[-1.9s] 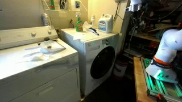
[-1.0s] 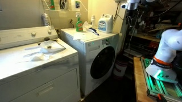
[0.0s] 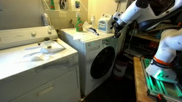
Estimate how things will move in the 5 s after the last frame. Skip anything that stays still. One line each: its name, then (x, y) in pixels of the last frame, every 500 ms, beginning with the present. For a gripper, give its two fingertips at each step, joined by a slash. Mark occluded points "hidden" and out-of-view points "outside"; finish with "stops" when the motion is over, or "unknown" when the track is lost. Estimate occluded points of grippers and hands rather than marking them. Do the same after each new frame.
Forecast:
gripper: (110, 29)/(113, 37) (111, 30)/(113, 38) (109, 33)/(110, 41) (109, 35)/(108, 44) (107, 38)/(106, 46) (106, 39)/(105, 46) (101, 41)/(100, 48) (98, 42)/(97, 48) (97, 42)/(95, 48) (96, 42)/(94, 47) (96, 41)/(94, 46)

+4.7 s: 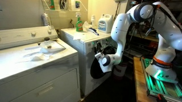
gripper: (96, 41)/(94, 46) (97, 41)/(94, 46) (97, 42)/(94, 46) (96, 42)/(94, 46) (94, 46)/(92, 48) (95, 53)/(93, 55) (97, 50)/(96, 53) (97, 47)/(96, 50) (96, 44)/(95, 47) (96, 43)/(95, 46) (97, 43)/(95, 46)

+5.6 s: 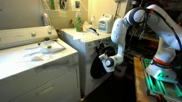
white detergent drawer: (93, 48) (93, 48) (95, 48) (97, 49) stops
gripper: (99, 41)/(96, 45) (99, 42)/(96, 46) (102, 43)/(99, 47) (105, 46)/(102, 49) (106, 47)/(103, 50) (106, 45)/(103, 50) (107, 44)/(104, 50) (103, 42)/(101, 50) (101, 33)/(99, 41) (101, 34)/(99, 43) (99, 27)/(97, 36)

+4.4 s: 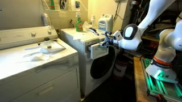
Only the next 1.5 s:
gripper: (101, 34)/(99, 43) (99, 28)/(97, 37) (98, 23)/(97, 30) (102, 29)/(100, 35)

